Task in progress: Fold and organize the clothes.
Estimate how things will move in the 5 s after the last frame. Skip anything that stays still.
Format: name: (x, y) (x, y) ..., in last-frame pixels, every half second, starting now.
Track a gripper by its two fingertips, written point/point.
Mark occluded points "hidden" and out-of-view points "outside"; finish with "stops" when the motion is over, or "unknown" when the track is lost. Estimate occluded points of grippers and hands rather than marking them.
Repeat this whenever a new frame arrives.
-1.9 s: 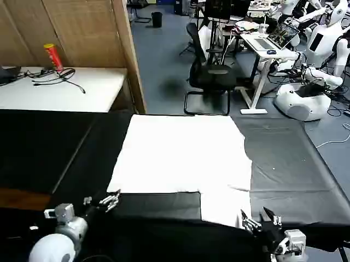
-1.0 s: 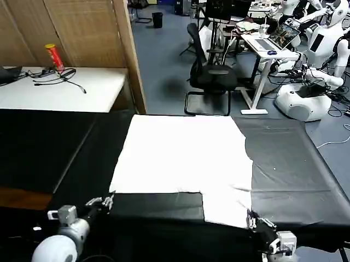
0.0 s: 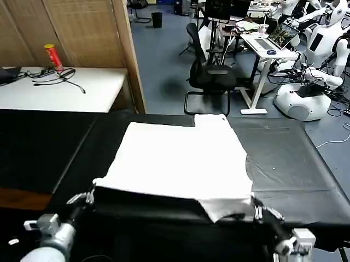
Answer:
white T-shirt: (183, 163) (180, 155) (180, 154) (181, 153) (181, 153) (181, 153) (180, 159) (178, 167) (176, 173) stops
robot's left gripper: (98, 182)/(98, 182) (104, 169)/(104, 169) (109, 163)/(109, 163) (105, 154)/(123, 156) (102, 160)/(119, 162) (106, 173)/(110, 173) (108, 177)/(108, 177) (99, 188)/(99, 188) (83, 206)/(104, 209) (75, 190)/(97, 191) (97, 142)/(114, 141)
robot's right gripper: (252, 175)/(252, 175) (238, 154)/(238, 154) (237, 154)/(237, 154) (227, 156)/(244, 155) (235, 170)/(253, 168) (239, 183)/(242, 182) (246, 187)/(246, 187) (250, 196)/(250, 196) (237, 203)/(257, 198) (237, 166)/(257, 162) (230, 122)/(247, 120)

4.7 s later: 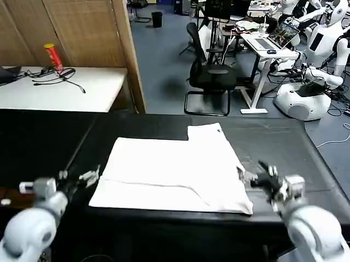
white T-shirt: (174, 175) (174, 175) (174, 175) (174, 174) (174, 174) (174, 175) (174, 179) (173, 184) stops
robot's left gripper: (81, 165)/(102, 165) (104, 137)/(120, 136) (111, 138)/(125, 137) (121, 137)/(124, 137) (122, 137)/(124, 137) (116, 133)/(118, 133) (108, 152)/(110, 153) (104, 166)/(106, 166) (95, 174)/(113, 180) (90, 160)/(109, 164) (103, 163)/(119, 162)
robot's right gripper: (237, 139)/(256, 135) (226, 127)/(242, 125) (216, 132)/(231, 131) (217, 133)/(220, 133) (218, 128)/(219, 128) (229, 128)/(229, 128) (236, 147)/(236, 147) (234, 164)/(234, 164) (225, 178)/(242, 171) (230, 161)/(247, 157) (228, 156)/(244, 154)

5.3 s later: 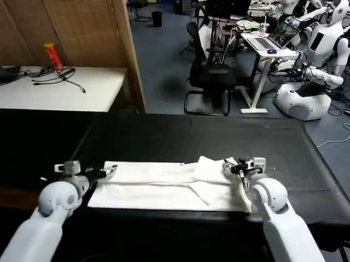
white T-shirt: (173, 186) (173, 185) (171, 181) (171, 181) (171, 181) (169, 181) (152, 179) (127, 176) (141, 177) (149, 178) (150, 179)
robot's left gripper: (106, 166)/(119, 164) (114, 163)/(114, 163) (105, 155)/(122, 157) (95, 158)/(113, 159) (96, 171)/(114, 171) (109, 175)/(109, 175) (95, 169)/(95, 169) (63, 159)/(63, 159) (124, 163)/(124, 163) (167, 164)/(167, 164) (166, 166)/(184, 169)
robot's right gripper: (227, 158)/(235, 157) (232, 156)/(233, 156) (222, 158)/(239, 158) (229, 157)/(247, 156) (228, 154)/(247, 153) (226, 153)/(244, 150) (228, 152)/(247, 150) (225, 155)/(245, 152) (234, 161)/(254, 159) (237, 166)/(258, 165) (224, 170)/(243, 166)

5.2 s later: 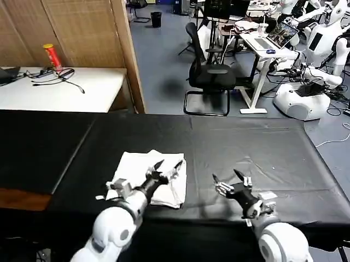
white T-shirt: (150, 179) (150, 179) (150, 179) (150, 179) (148, 178) (112, 172) (74, 162) (94, 169) (114, 175) (114, 175) (126, 175)
robot's left gripper: (170, 164)/(186, 165) (121, 157)/(139, 159) (108, 165)/(126, 166) (112, 172)/(127, 169) (121, 172)/(121, 172) (99, 160)/(99, 160) (48, 130)/(48, 130) (113, 155)/(115, 155) (141, 155)/(160, 161) (122, 148)/(142, 154) (107, 150)/(128, 155)
robot's right gripper: (214, 171)/(233, 167) (173, 170)/(190, 163) (188, 163)/(204, 156) (193, 161)/(212, 155) (192, 158)/(211, 152) (199, 157)/(218, 152) (200, 157)/(219, 153) (199, 162)/(217, 158) (169, 176)/(186, 173) (144, 176)/(160, 172) (151, 174)/(151, 174)

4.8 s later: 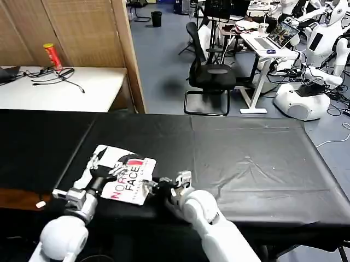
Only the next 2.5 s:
white T-shirt: (114, 175) (141, 174) (157, 174) stops
robot's left gripper: (113, 149)/(134, 154) (99, 155)/(120, 158) (92, 161)/(114, 163) (93, 173)/(115, 175) (89, 202)/(111, 202) (85, 211)/(108, 211)
robot's right gripper: (148, 177)/(148, 176) (174, 167)/(174, 167) (192, 168)/(209, 163) (208, 168)/(228, 161) (224, 196)/(247, 192) (224, 217)/(248, 214)

